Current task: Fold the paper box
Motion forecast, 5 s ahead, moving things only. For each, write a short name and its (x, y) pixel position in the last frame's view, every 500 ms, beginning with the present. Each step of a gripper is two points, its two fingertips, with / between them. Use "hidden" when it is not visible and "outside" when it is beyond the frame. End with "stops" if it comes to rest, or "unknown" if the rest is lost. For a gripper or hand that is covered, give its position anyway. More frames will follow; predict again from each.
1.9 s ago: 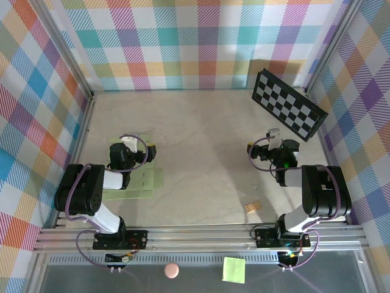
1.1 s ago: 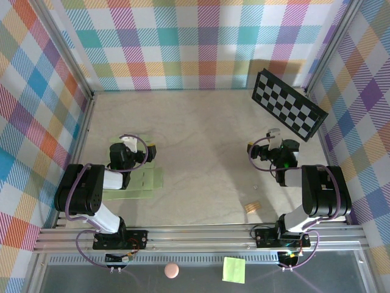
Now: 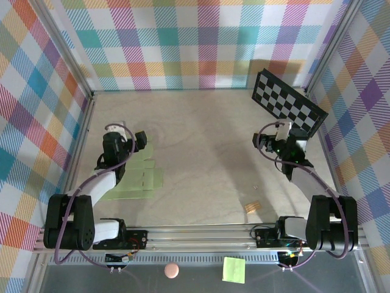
flat green paper box: (129, 168) (129, 168) (133, 161) (179, 162) (200, 174) (200, 174) (200, 174) (199, 169) stops
robot's left gripper: (120, 136)/(140, 133) (127, 155)/(145, 147) (137, 153)/(155, 146) (181, 152)/(198, 152) (199, 166)/(216, 167) (198, 190)/(214, 190) (194, 199)/(211, 197) (174, 185)/(191, 180) (168, 173)/(184, 167) (174, 173)/(190, 168) (179, 185)/(194, 179)
robot's right gripper: (257, 135)/(277, 134) (253, 138)/(268, 144) (242, 147)/(256, 153) (238, 144)/(251, 150) (234, 142)/(246, 147) (209, 144)/(220, 147) (201, 153)/(212, 155) (209, 164)/(220, 165) (211, 181)/(222, 183) (204, 161)/(214, 162) (201, 153)/(211, 155)

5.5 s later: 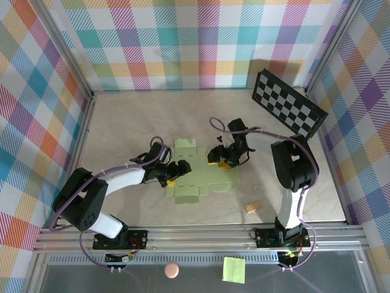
flat green paper box: (200, 169) (200, 171) (193, 170) (195, 170) (197, 170) (203, 170) stops
robot's left gripper: (174, 179)/(189, 172) (178, 158)/(193, 152) (190, 146)/(203, 140) (177, 147)/(191, 141) (177, 163)/(191, 158) (189, 165)/(202, 160) (185, 166)/(199, 161) (184, 159)/(194, 155) (182, 157)/(190, 153) (178, 158)/(186, 154) (176, 154)/(185, 150)
robot's right gripper: (209, 165)/(219, 167) (207, 182)/(216, 184) (190, 190)/(198, 191) (194, 165)/(202, 167) (193, 167)/(201, 168) (204, 169)/(212, 171) (205, 164)/(211, 165) (201, 160)/(206, 162) (202, 166)/(206, 167) (201, 165)/(205, 166) (196, 168)/(201, 169)

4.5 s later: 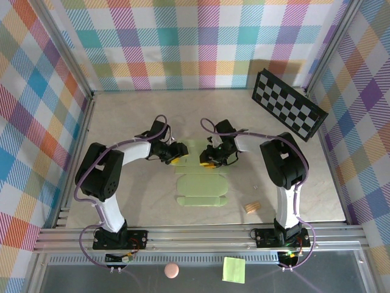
robot's left gripper: (178, 158)/(186, 154) (176, 154)/(185, 150) (173, 164)/(182, 160) (171, 169)/(182, 165) (174, 170)/(184, 167) (174, 170)/(183, 167) (175, 170)/(183, 167) (177, 166)/(186, 163) (187, 164)/(193, 161) (193, 165)/(197, 163) (192, 170)/(194, 168)

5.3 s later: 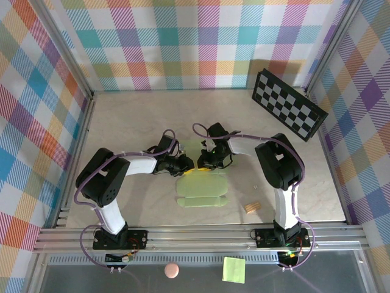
robot's left gripper: (192, 170)/(194, 168) (186, 172)/(191, 170) (175, 159)/(181, 157) (173, 158)/(179, 156) (170, 155)/(177, 152) (169, 148)/(178, 145) (170, 149)/(178, 147) (170, 149)/(178, 147) (173, 145)/(180, 142) (174, 144)/(181, 140) (170, 150)/(178, 146)
robot's right gripper: (199, 170)/(201, 170) (200, 167)/(203, 168) (194, 149)/(200, 150) (189, 145)/(195, 146) stops

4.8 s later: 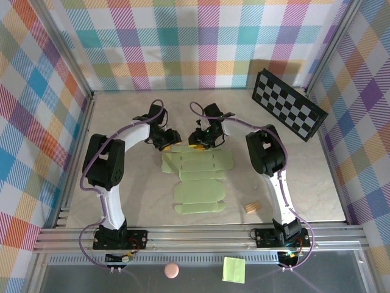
robot's left gripper: (170, 147)/(178, 143) (172, 149)/(177, 146) (177, 147)/(182, 145) (182, 147)/(187, 145) (185, 151)/(188, 149) (181, 144)/(184, 143) (161, 151)/(168, 148) (158, 162)/(167, 160) (165, 166)/(171, 164) (168, 167)/(173, 165) (170, 165)/(173, 163)
robot's right gripper: (190, 147)/(195, 149) (190, 147)/(195, 149) (191, 148)/(195, 150) (193, 150)/(195, 151) (193, 150)/(195, 151) (195, 149)/(198, 150) (200, 161)/(205, 162) (200, 168)/(205, 169) stops

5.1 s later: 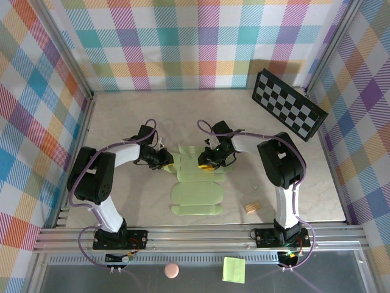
flat green paper box: (197, 179) (197, 171) (196, 164) (187, 153) (191, 159) (194, 174) (196, 180) (195, 176) (194, 167) (194, 156) (193, 163)
robot's left gripper: (171, 164)/(173, 163) (174, 161)/(175, 160) (173, 144)/(173, 144) (169, 138)/(169, 139) (163, 158)/(163, 159) (164, 167)/(164, 168) (164, 170)/(164, 171) (164, 170)/(165, 173) (148, 130)/(160, 142) (155, 131)/(164, 132) (168, 154)/(175, 153)
robot's right gripper: (199, 168)/(204, 169) (200, 167)/(204, 168) (205, 144)/(210, 143) (212, 135)/(216, 128) (217, 145)/(220, 128) (207, 165)/(205, 146) (205, 174)/(203, 167) (203, 171)/(203, 170) (205, 151)/(205, 151) (208, 145)/(208, 145) (213, 153)/(213, 153)

